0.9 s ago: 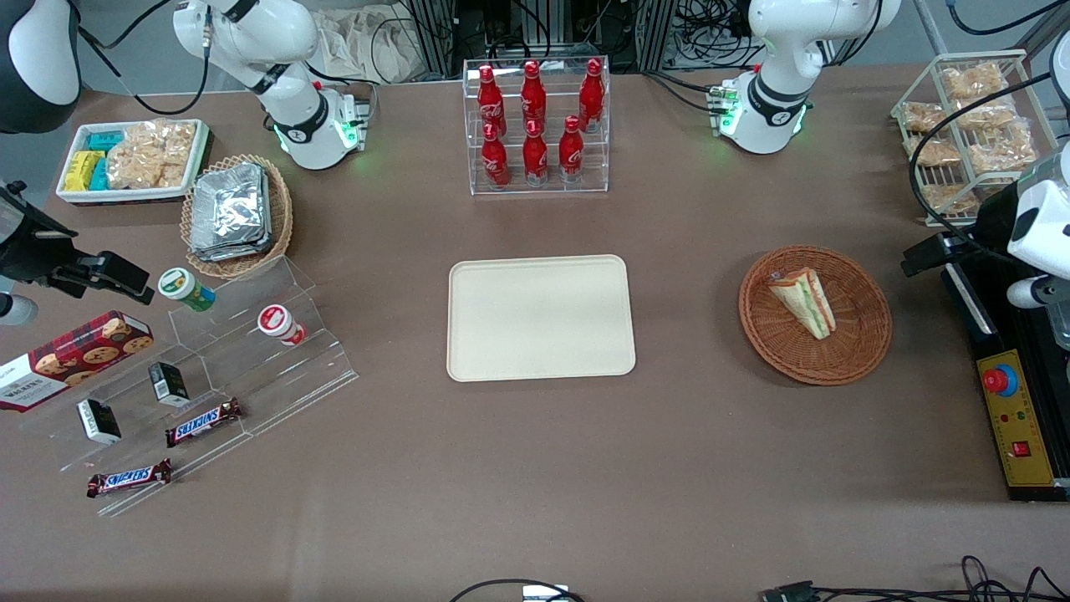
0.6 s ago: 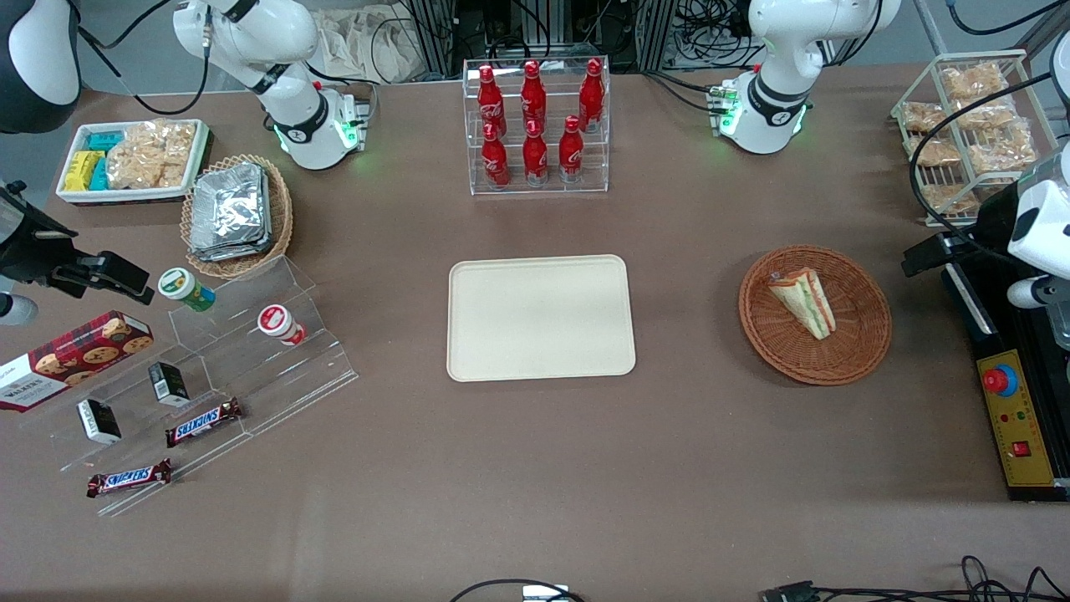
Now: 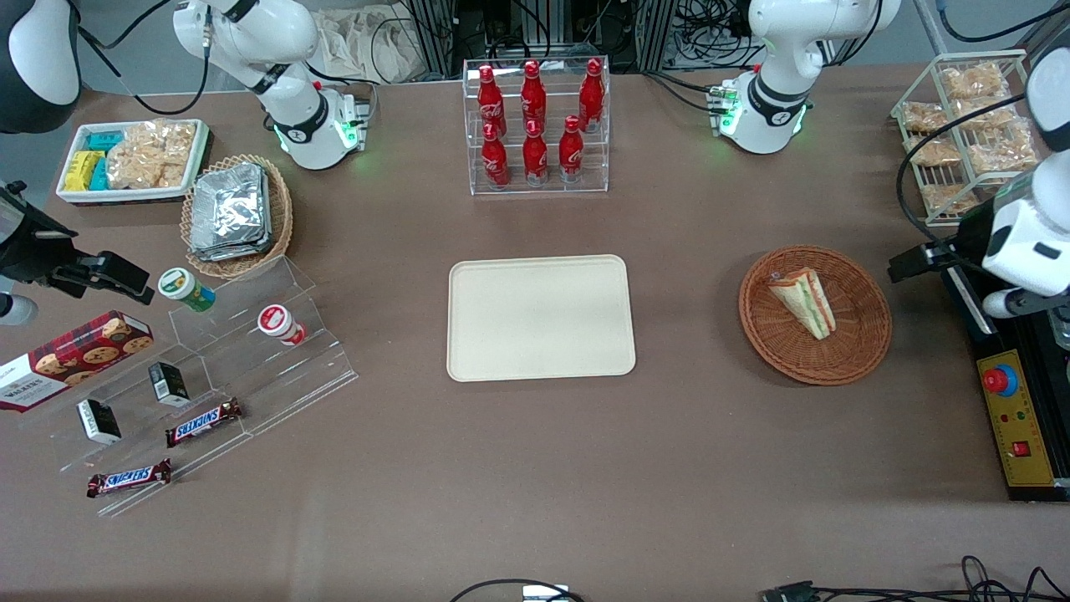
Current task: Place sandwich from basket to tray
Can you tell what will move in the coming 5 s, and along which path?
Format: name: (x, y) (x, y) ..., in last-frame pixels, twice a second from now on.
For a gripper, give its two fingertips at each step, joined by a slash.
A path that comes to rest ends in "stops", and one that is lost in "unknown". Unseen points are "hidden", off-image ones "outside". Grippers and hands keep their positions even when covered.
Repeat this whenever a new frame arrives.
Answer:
wrapped triangular sandwich: (804, 301) (804, 301) (804, 301) (804, 301) (805, 301) (846, 295) (831, 292) (790, 290) hidden hidden (613, 330)
gripper: (893, 276)/(953, 260) (840, 304)/(889, 289) (811, 313)/(854, 298) (789, 308)/(828, 294) (793, 305)/(816, 297) (831, 299)/(840, 296) (908, 280)/(917, 277) (849, 286)/(860, 285) (665, 274)/(676, 274) (607, 318)/(616, 318) (609, 323)/(616, 323)

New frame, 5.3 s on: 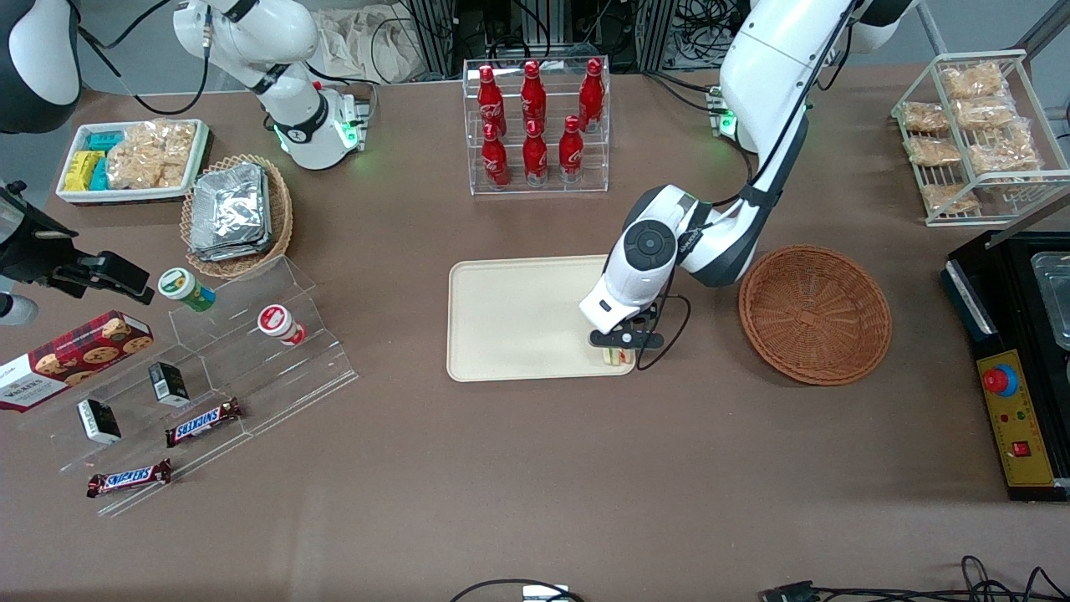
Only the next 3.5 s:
gripper: (606, 322)/(619, 323) (603, 317)/(646, 318) (661, 308)/(715, 303) (767, 338)/(825, 322) (856, 324)/(921, 312) (941, 280)/(1007, 268) (955, 276)/(1021, 265) (939, 273)/(1005, 261)

